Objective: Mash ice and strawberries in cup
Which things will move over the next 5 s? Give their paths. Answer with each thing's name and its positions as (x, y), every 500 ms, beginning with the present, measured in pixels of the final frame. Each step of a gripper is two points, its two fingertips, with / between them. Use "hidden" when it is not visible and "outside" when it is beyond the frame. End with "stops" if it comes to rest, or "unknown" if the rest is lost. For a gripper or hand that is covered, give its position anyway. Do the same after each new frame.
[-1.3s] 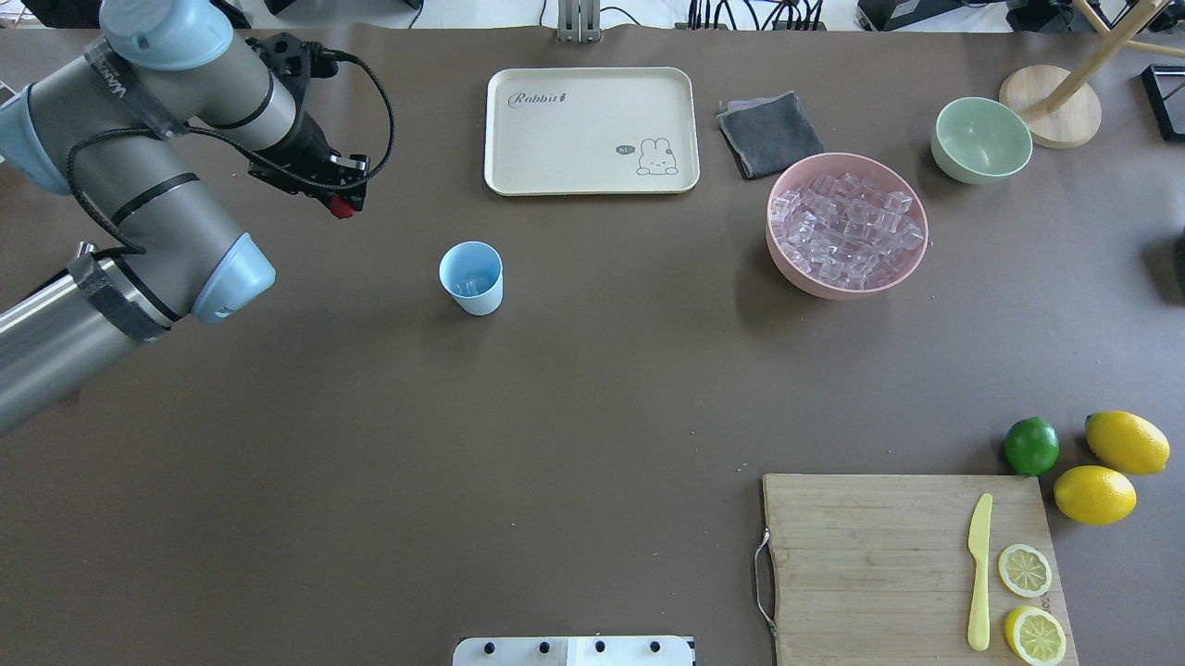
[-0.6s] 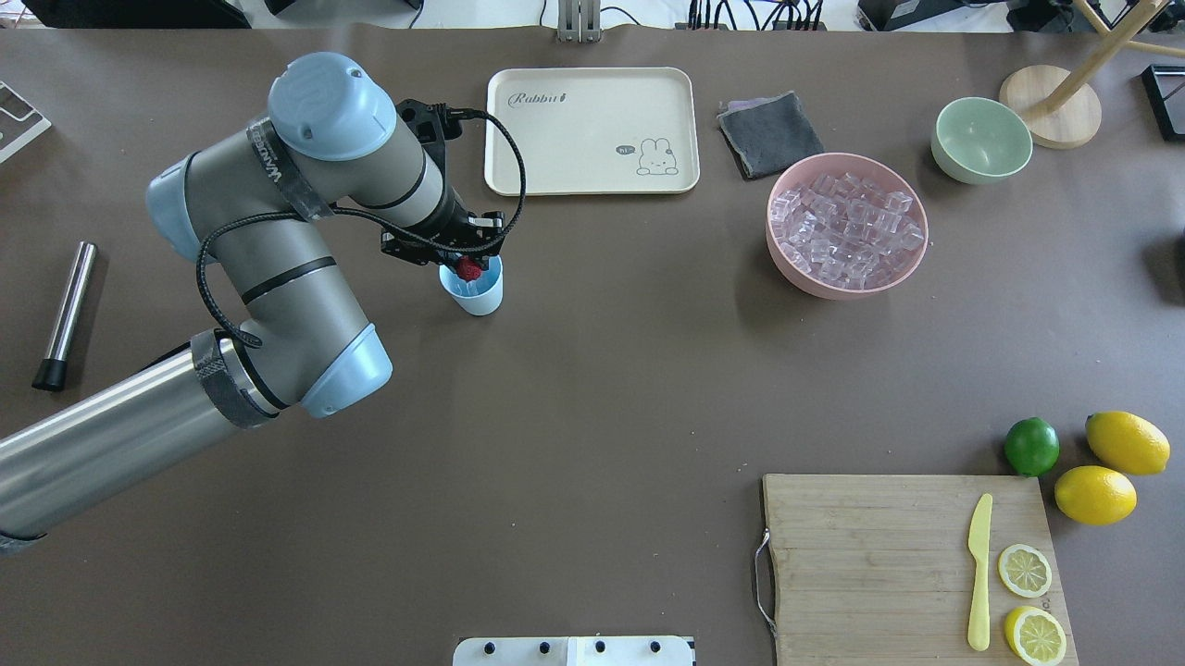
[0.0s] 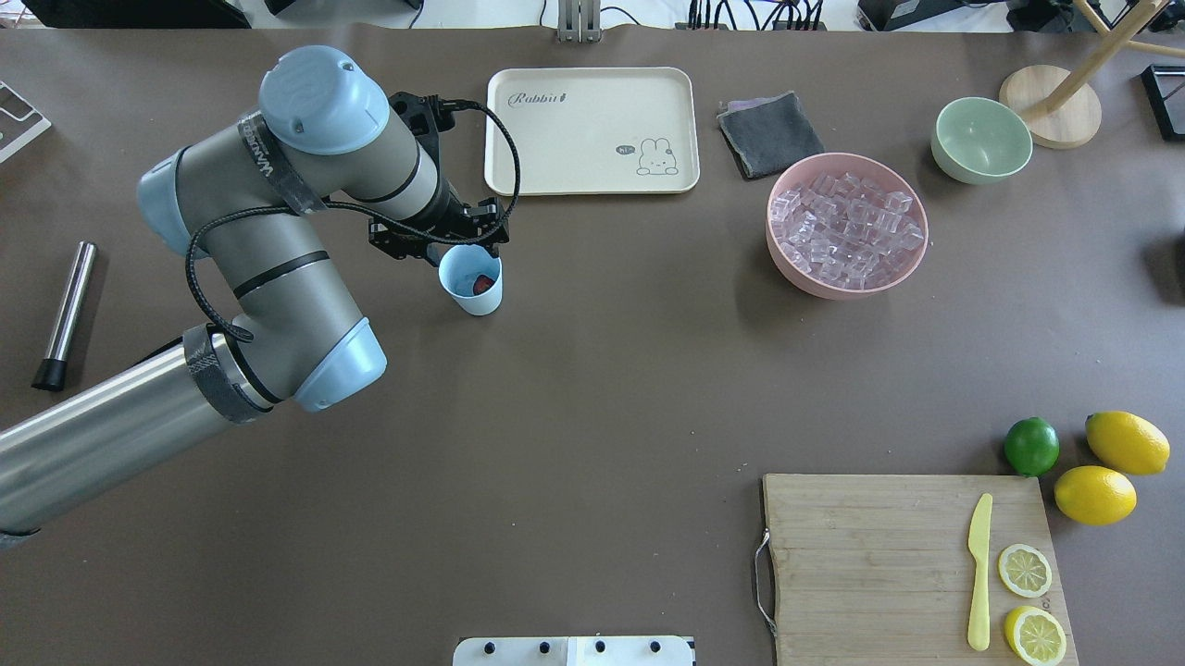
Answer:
steel muddler with black tip: (67, 316) (67, 316) (67, 316) (67, 316) (68, 316) (70, 316) (72, 316) (112, 271) (210, 89) (304, 78) (396, 105)
robot's left gripper: (434, 260)/(487, 253) (263, 213)/(317, 212) (101, 230)/(155, 233) (65, 255)/(117, 256) (45, 273)/(92, 274) (62, 280)/(86, 280) (69, 281)/(89, 282) (114, 232)/(133, 234) (217, 29)/(238, 34) outside outside

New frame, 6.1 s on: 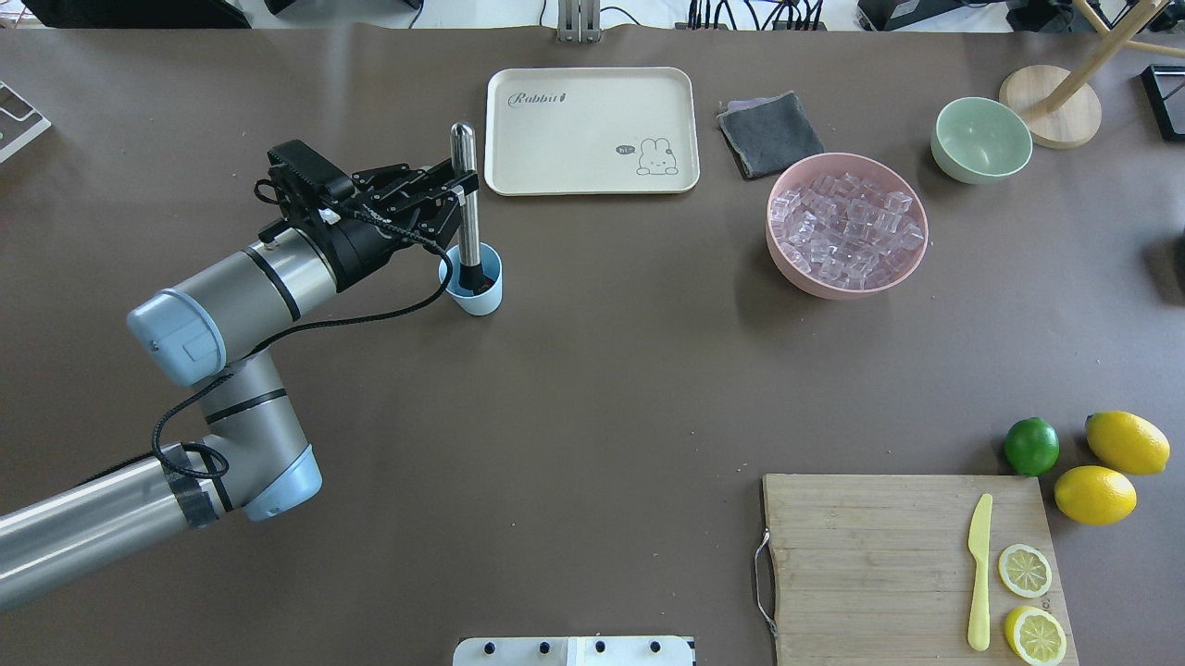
steel muddler with black tip: (468, 207) (461, 182) (460, 181) (443, 152) (282, 115) (105, 217) (29, 295) (44, 326) stops
robot's left gripper: (463, 170)/(479, 180) (462, 129)/(479, 141) (455, 142)/(472, 153) (444, 117)/(461, 128) (289, 48)/(309, 54) (94, 189)/(114, 191) (20, 269)/(41, 273) outside/(27, 239) outside outside outside

